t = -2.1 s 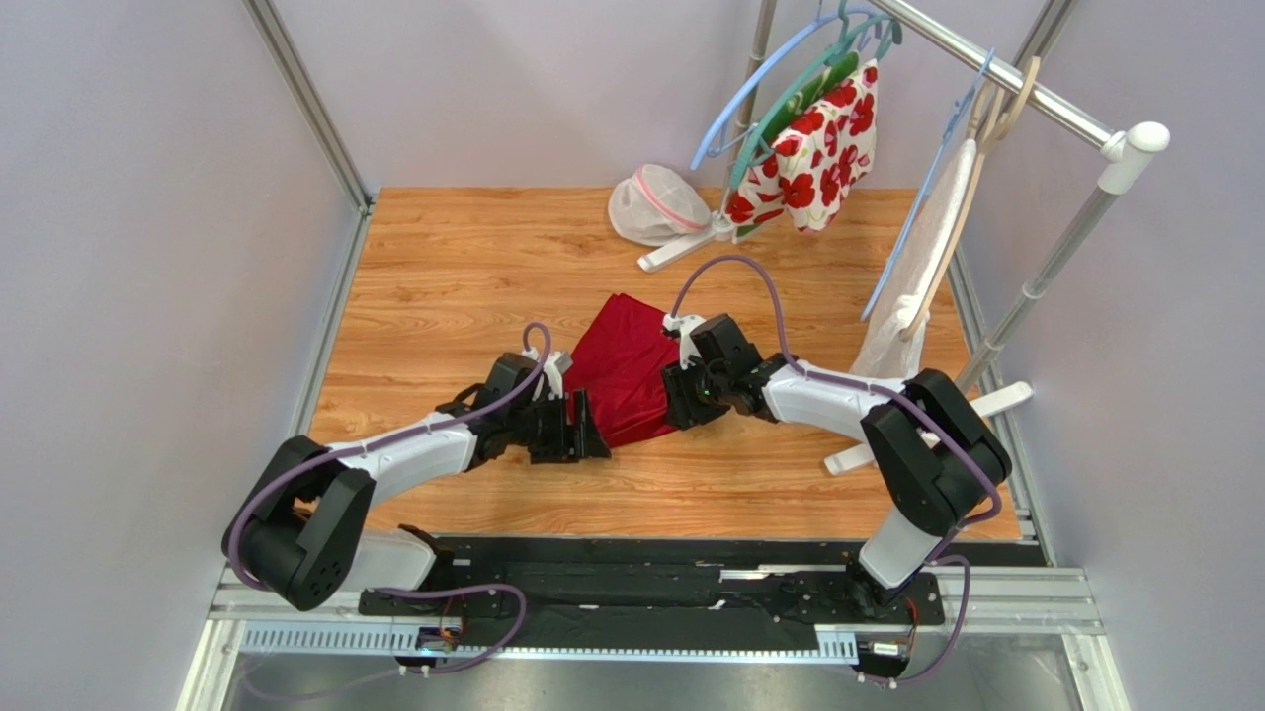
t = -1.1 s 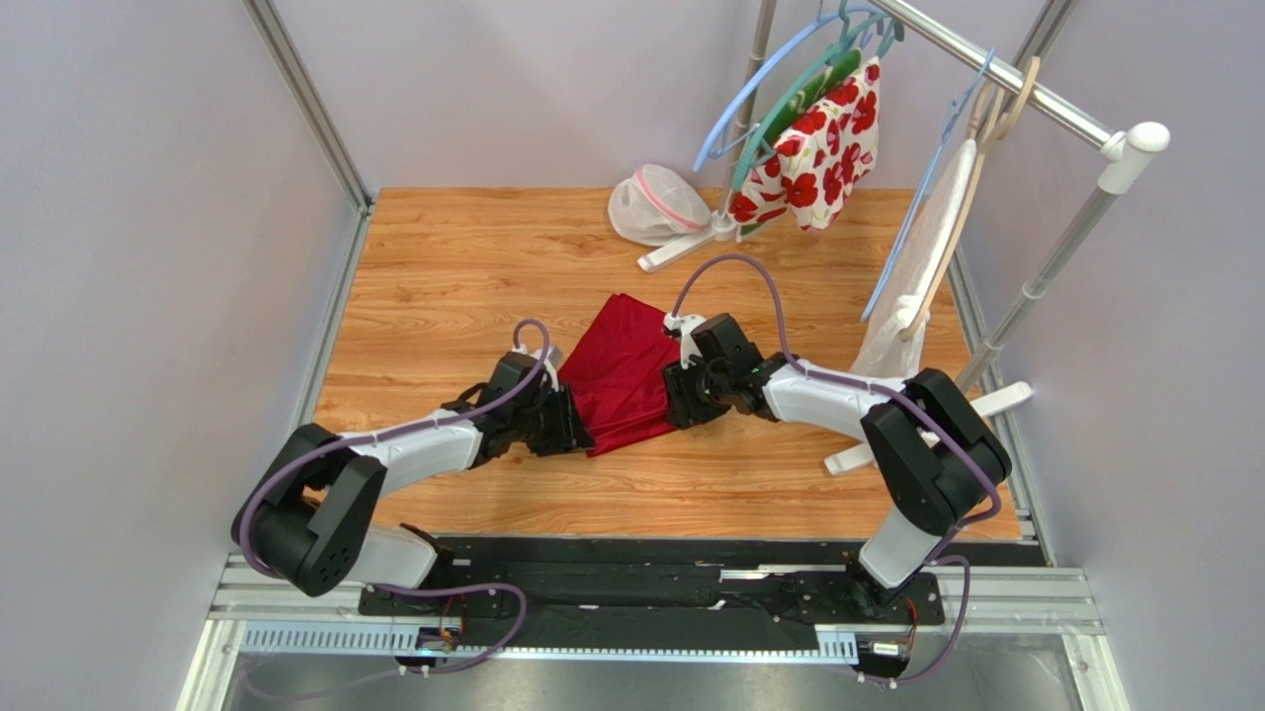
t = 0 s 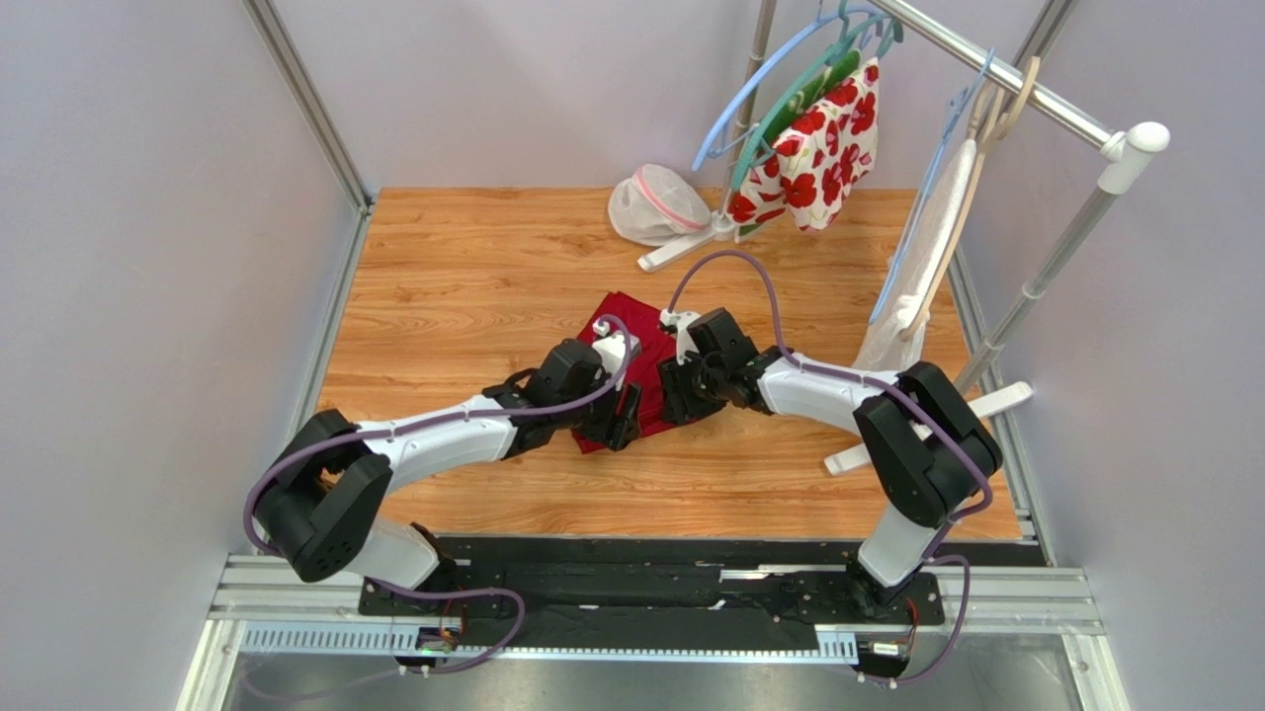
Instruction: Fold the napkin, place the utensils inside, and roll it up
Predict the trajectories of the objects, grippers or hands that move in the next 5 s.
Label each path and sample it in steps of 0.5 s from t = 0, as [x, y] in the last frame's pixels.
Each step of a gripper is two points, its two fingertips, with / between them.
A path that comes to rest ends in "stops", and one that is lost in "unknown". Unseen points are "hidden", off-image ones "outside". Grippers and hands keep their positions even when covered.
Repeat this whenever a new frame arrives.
red napkin: [623, 371] [623, 371] [628, 369] [641, 377] [644, 379] [644, 381] [645, 383] [648, 383] [645, 384] [647, 391] [648, 394]
robot's left gripper: [614, 417]/[640, 432] [614, 423]/[637, 438] [629, 434]/[629, 434] [642, 440]/[642, 440] [642, 444]/[642, 444] [642, 446]/[642, 446] [643, 448]/[643, 448] [623, 417]/[638, 426] [663, 437]/[677, 456] stops
robot's right gripper: [665, 419]/[682, 411] [663, 419]/[680, 411] [666, 424]/[687, 415] [698, 417]/[727, 406] [702, 408]/[730, 398] [695, 406]/[719, 398] [705, 400]/[705, 399] [710, 405]/[711, 405] [710, 416]/[711, 416] [713, 427]/[713, 427] [717, 432]/[717, 432]

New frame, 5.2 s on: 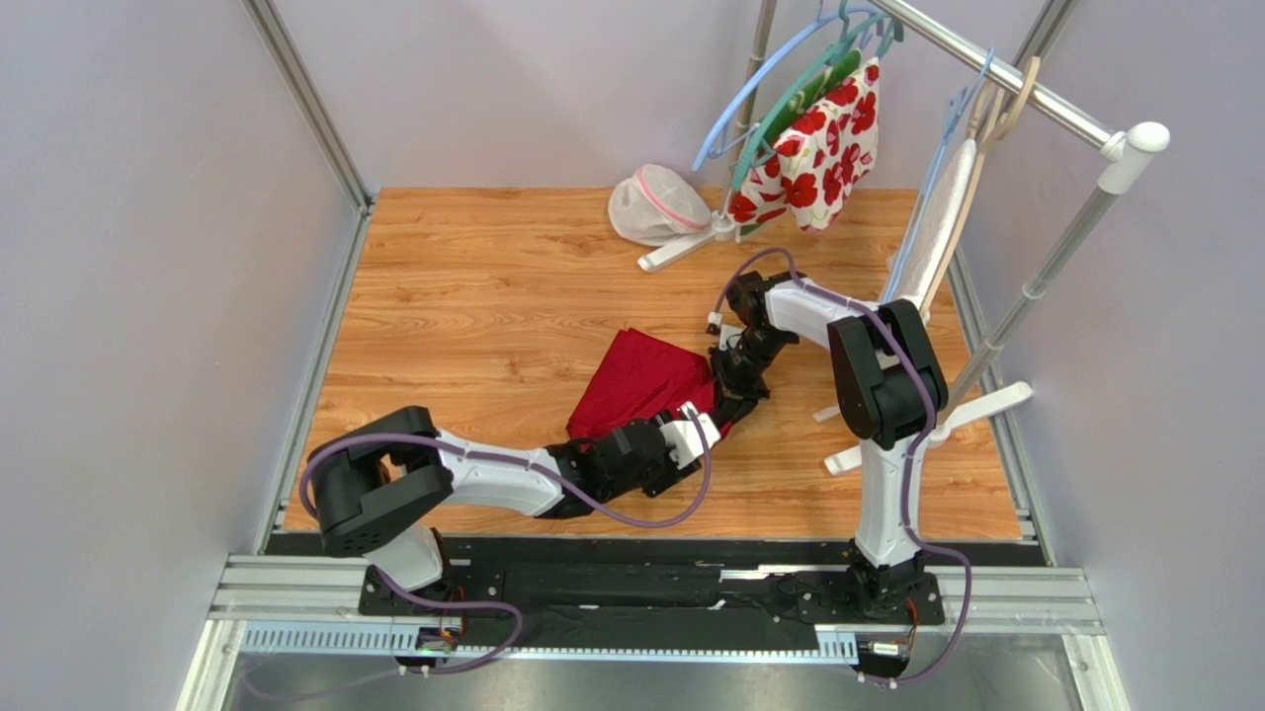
red napkin: [648, 395] [648, 398] [652, 405] [657, 415] [647, 423] [633, 436] [619, 450] [615, 452] [615, 446] stops
robot's left gripper: [668, 439]/[683, 463] [666, 443]/[682, 470] [685, 457]/[688, 460] [685, 458]/[686, 459] [674, 466]/[674, 467] [660, 481]/[660, 481] [653, 488]/[653, 488] [651, 489]/[651, 489] [638, 473]/[650, 471] [598, 407]/[618, 404] [524, 387]/[551, 380]
robot's right gripper: [717, 432]/[717, 432] [718, 433]/[718, 433] [723, 434]/[723, 434] [718, 394]/[738, 395] [699, 423]/[716, 412] [672, 463]/[684, 440] [672, 492]/[682, 467] [672, 487]/[676, 477] [671, 481]/[671, 481] stops

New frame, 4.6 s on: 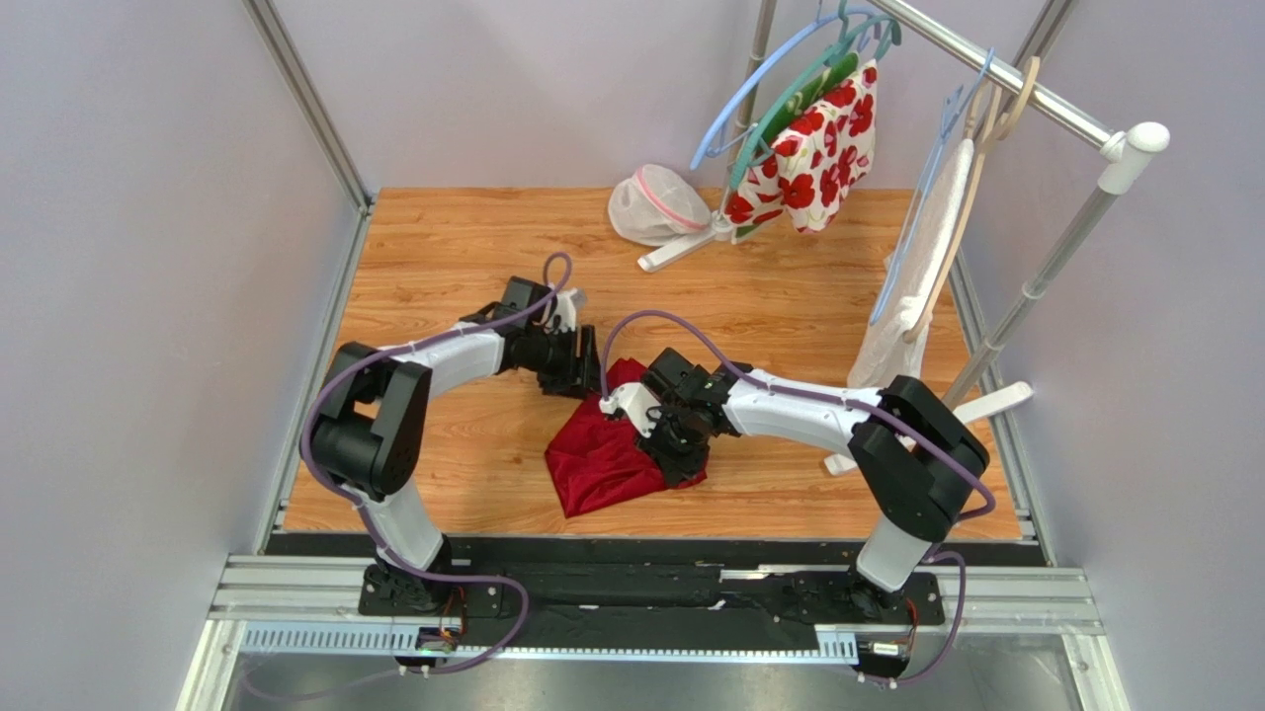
robot's left gripper: [587, 395]/[609, 392] [523, 395]/[554, 387] [562, 450]/[591, 445] [571, 469]/[589, 466] [576, 476]/[576, 476] [556, 492]/[577, 489] [554, 456]/[579, 458] [596, 468]/[620, 481] [616, 478]/[617, 479] [634, 482]/[634, 482] [629, 483]/[629, 483]
robot's right gripper: [671, 481]/[671, 481] [663, 480]/[663, 480] [662, 477]/[662, 477] [662, 476]/[663, 476] [663, 474]/[664, 474] [665, 472]/[666, 472] [665, 472]/[665, 471] [665, 470]/[665, 470] [666, 469]/[666, 469] [669, 416]/[688, 411] [696, 447]/[716, 432]

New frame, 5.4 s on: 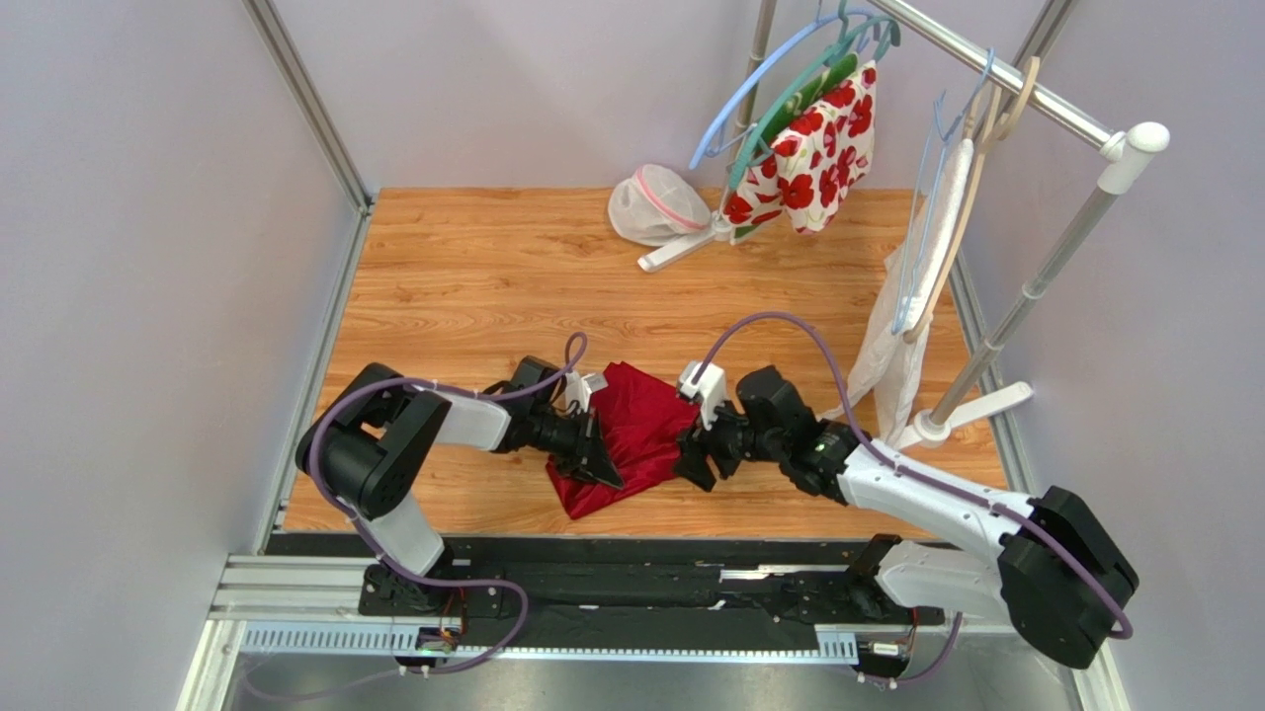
robot's left gripper: [621, 484]/[621, 484] [620, 484]/[620, 484] [619, 484]/[619, 484] [619, 484]/[619, 484] [611, 479]/[622, 474] [554, 459]/[585, 455] [548, 483]/[578, 466] [539, 476]/[558, 461] [550, 464]/[552, 463] [560, 445]/[560, 445] [565, 429]/[565, 429]
robot's right gripper: [672, 468]/[691, 440] [649, 471]/[663, 454] [638, 469]/[654, 455] [640, 465]/[656, 453] [641, 460]/[656, 450] [635, 453]/[651, 444] [634, 451]/[650, 443] [633, 452]/[650, 443] [632, 452]/[649, 444] [633, 456]/[657, 441] [646, 486]/[664, 453]

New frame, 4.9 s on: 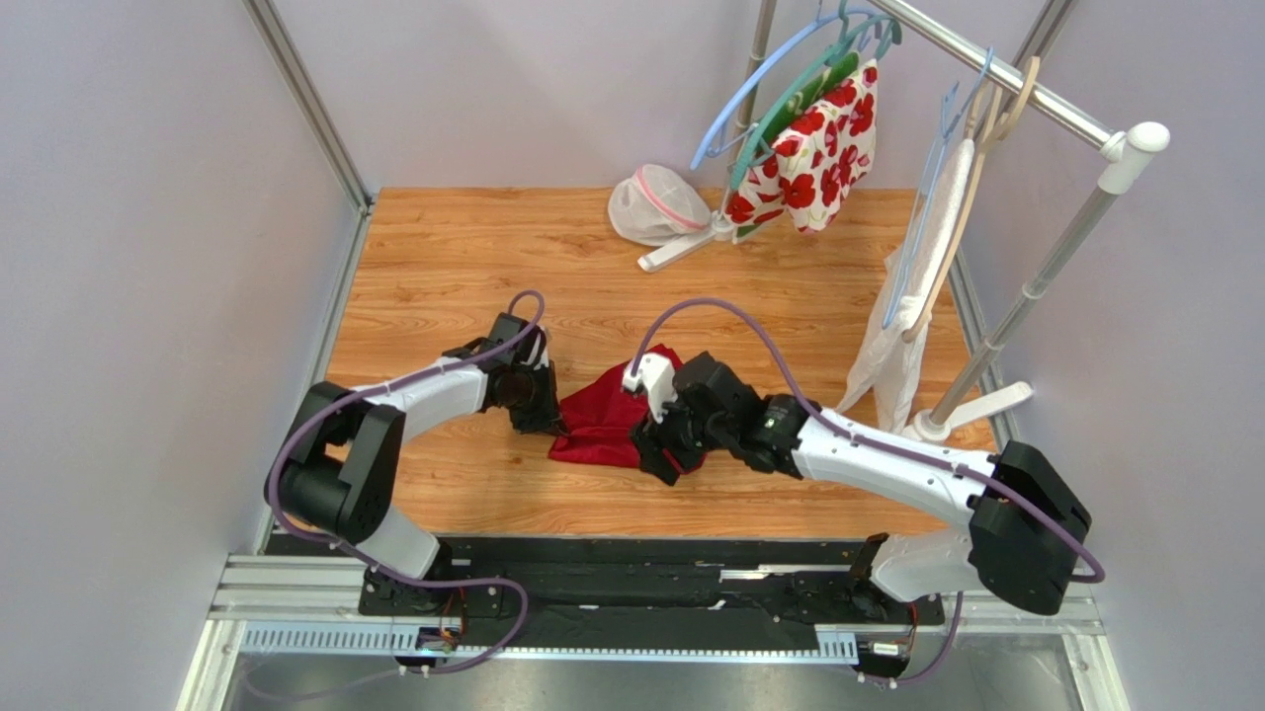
red napkin: [632, 417] [637, 414] [635, 412] [629, 411] [608, 424] [603, 432] [646, 444] [651, 441] [648, 436] stops
robot's left gripper: [565, 431]/[565, 431] [565, 429]/[565, 429] [565, 429]/[565, 429] [565, 429]/[565, 429] [521, 406]/[548, 399] [526, 403]/[549, 398] [576, 423]/[595, 421] [556, 410]/[580, 406] [540, 396]/[565, 392] [531, 404]/[557, 400] [527, 415]/[550, 412]
robot's right gripper: [641, 467]/[661, 437] [659, 495]/[674, 460] [665, 479]/[678, 447] [661, 470]/[663, 463] [637, 483]/[639, 476] [629, 482]/[630, 477] [645, 486]/[647, 486] [650, 481]/[652, 481] [647, 485]/[649, 482] stops

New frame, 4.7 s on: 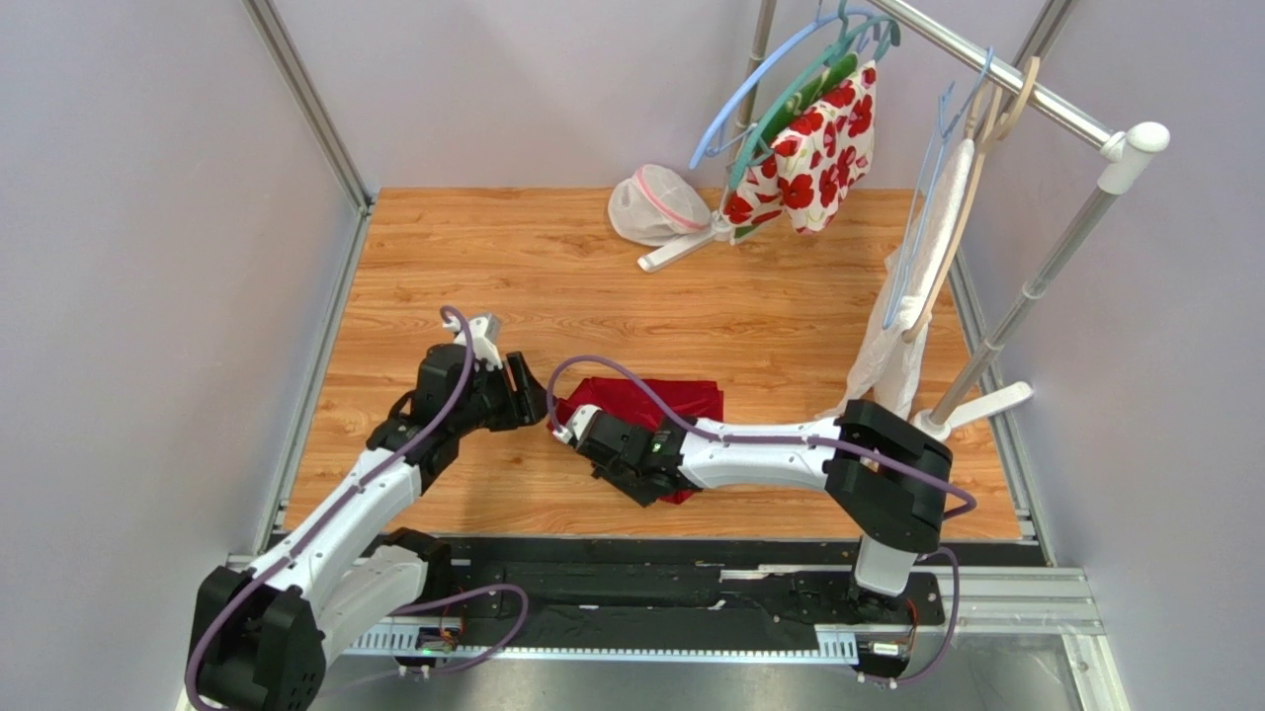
red napkin: [648, 429] [648, 427] [650, 429] [650, 430] [645, 442] [636, 458] [634, 462] [637, 458] [643, 457] [641, 436] [639, 420]
robot's left gripper: [530, 402]/[554, 399] [530, 430]/[550, 427] [558, 429]/[576, 425] [582, 410]/[598, 406] [583, 417]/[599, 413] [578, 419]/[596, 416] [558, 395]/[580, 393] [558, 414]/[571, 413] [571, 418]/[571, 418] [558, 419]/[558, 419] [535, 415]/[535, 415]
robot's right gripper: [642, 486]/[645, 482] [638, 491]/[641, 487] [638, 493]/[641, 489] [638, 493]/[641, 489] [631, 502]/[634, 498] [623, 505]/[626, 502] [620, 510]/[622, 507] [624, 509]/[627, 507] [634, 506]/[637, 504] [639, 476]/[641, 475] [644, 456]/[647, 454]

